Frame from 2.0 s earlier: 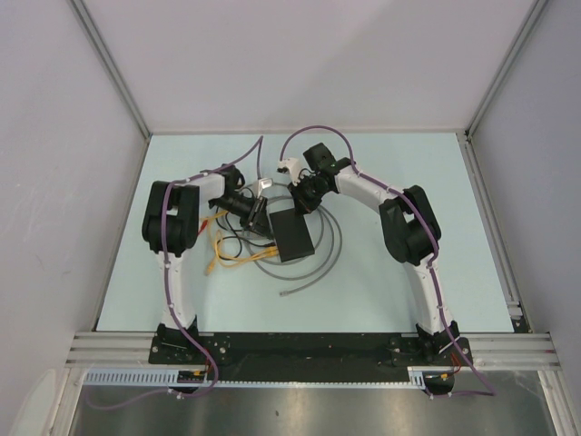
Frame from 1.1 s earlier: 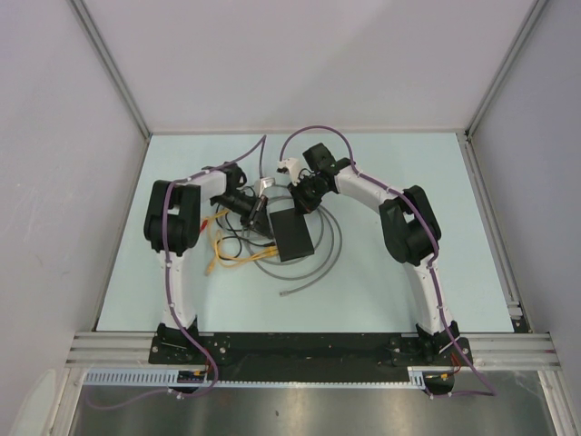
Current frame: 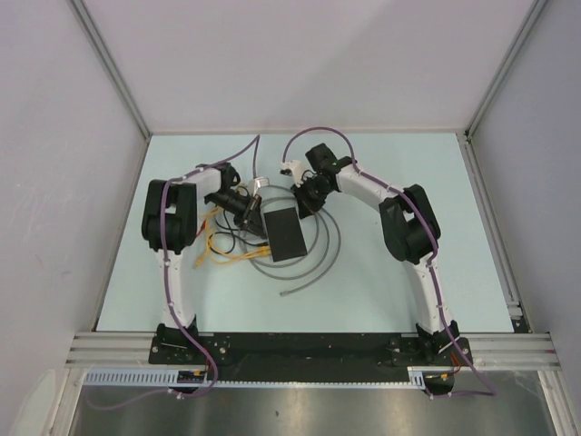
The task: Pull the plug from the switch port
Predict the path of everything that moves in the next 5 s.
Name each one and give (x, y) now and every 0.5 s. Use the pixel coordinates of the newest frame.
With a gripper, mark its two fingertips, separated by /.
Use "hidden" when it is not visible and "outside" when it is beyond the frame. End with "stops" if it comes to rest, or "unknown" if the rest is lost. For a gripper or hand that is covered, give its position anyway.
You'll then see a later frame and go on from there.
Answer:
black network switch: (285, 234) (290, 232) (296, 232) (298, 230) (295, 229) stops
yellow ethernet cable: (225, 252) (230, 252) (235, 252) (239, 250) (236, 250) (233, 257) stops
robot's left gripper: (265, 236)/(265, 236) (272, 235)/(272, 235) (280, 235)/(280, 235) (280, 235)/(280, 235) (274, 237)/(274, 237) (265, 236)/(265, 236) (251, 180)/(251, 180) (213, 165)/(224, 169) (262, 196)/(267, 197) (270, 234)/(273, 234) (274, 242)/(277, 241)

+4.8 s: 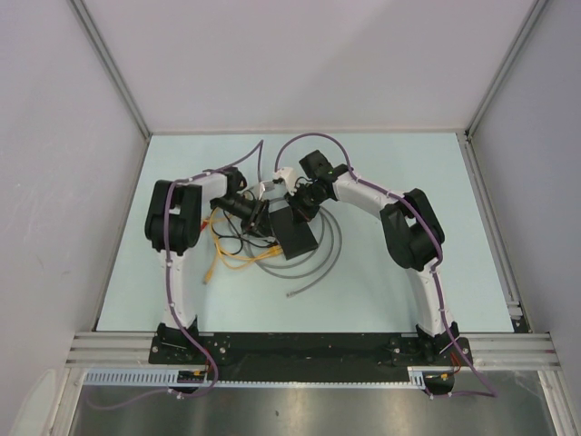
robot's left gripper: (272, 241)/(275, 240) (276, 243)/(278, 242) (278, 243)/(278, 243) (277, 242)/(277, 242) (272, 240)/(272, 240) (265, 212)/(265, 212) (224, 172)/(230, 174) (262, 181)/(263, 182) (269, 236)/(270, 236) (271, 241)/(274, 242) (276, 242)/(277, 242)

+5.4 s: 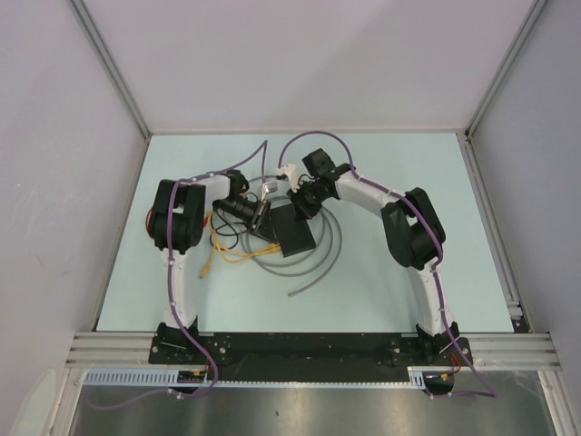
yellow ethernet cable: (230, 252) (230, 253) (231, 256) (231, 258) (231, 259) (228, 257) (215, 228) (195, 173) (194, 175) stops
robot's left gripper: (277, 242)/(278, 242) (280, 244)/(280, 244) (274, 248)/(274, 248) (268, 212)/(268, 212) (223, 217)/(234, 220) (218, 241)/(229, 242) (217, 187)/(217, 187) (179, 143)/(187, 145) (204, 147)/(219, 151) (270, 203)/(275, 206) (277, 238)/(280, 239)
robot's right gripper: (298, 220)/(298, 220) (299, 221)/(299, 221) (299, 221)/(299, 221) (299, 221)/(299, 221) (300, 220)/(300, 220) (299, 221)/(299, 221) (297, 219)/(297, 219) (297, 219)/(297, 219) (298, 219)/(298, 219) (302, 225)/(302, 225) (304, 238)/(304, 238)

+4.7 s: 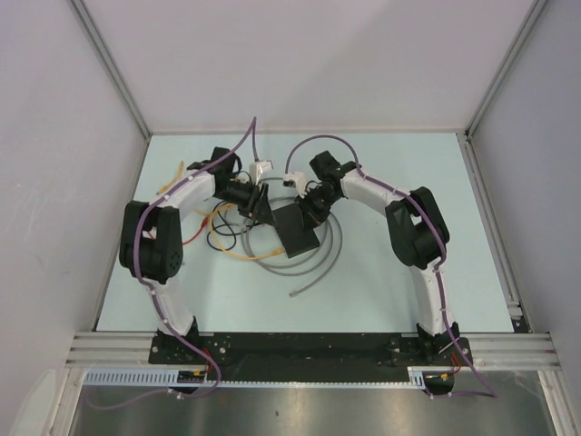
yellow ethernet cable: (236, 231) (236, 231) (236, 231) (236, 231) (236, 231) (236, 231) (236, 232) (232, 237) (228, 220) (220, 190) (208, 219)
robot's left gripper: (272, 222)/(277, 224) (277, 244)/(281, 245) (280, 250)/(283, 250) (282, 251)/(284, 251) (282, 250)/(282, 250) (282, 250)/(282, 250) (282, 251)/(282, 251) (278, 257)/(278, 257) (275, 232)/(275, 232) (261, 154)/(261, 154) (225, 185)/(230, 186)
robot's right gripper: (304, 231)/(304, 231) (303, 241)/(303, 241) (302, 243)/(302, 243) (301, 244)/(301, 244) (302, 244)/(302, 244) (302, 244)/(302, 244) (302, 244)/(302, 244) (301, 244)/(301, 244) (302, 244)/(302, 244) (302, 239)/(302, 239) (314, 227)/(314, 227)

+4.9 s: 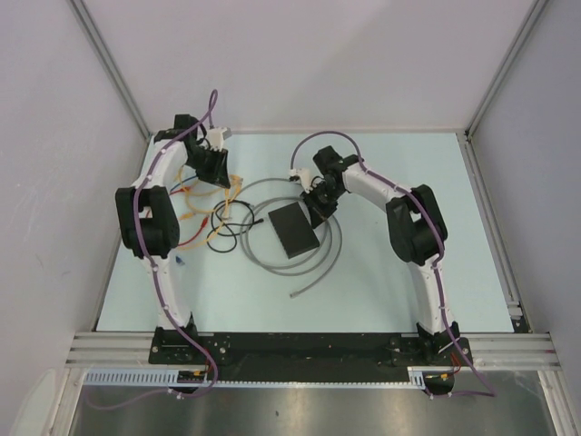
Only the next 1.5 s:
robot's left gripper: (226, 185)/(230, 186) (217, 161)/(238, 164) (192, 88)/(220, 93) (205, 123)/(232, 128)
robot's right gripper: (313, 226)/(313, 226) (313, 214)/(318, 210) (343, 129)/(370, 124) (335, 163)/(361, 158)

